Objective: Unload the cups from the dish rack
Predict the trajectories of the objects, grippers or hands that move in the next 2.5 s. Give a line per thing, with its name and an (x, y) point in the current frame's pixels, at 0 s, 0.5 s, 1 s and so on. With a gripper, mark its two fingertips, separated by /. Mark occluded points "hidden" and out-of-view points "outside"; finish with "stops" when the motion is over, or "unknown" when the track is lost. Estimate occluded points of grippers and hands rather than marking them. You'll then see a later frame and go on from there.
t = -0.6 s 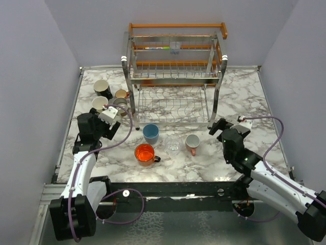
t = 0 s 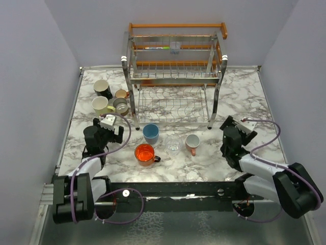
robot's left gripper: (106, 123)/(123, 129) (107, 117)/(124, 122) (105, 110)/(121, 113) stops
robot's right gripper: (231, 120)/(247, 130) (230, 121)/(247, 128) (219, 114)/(237, 117) (217, 114)/(235, 113) stops

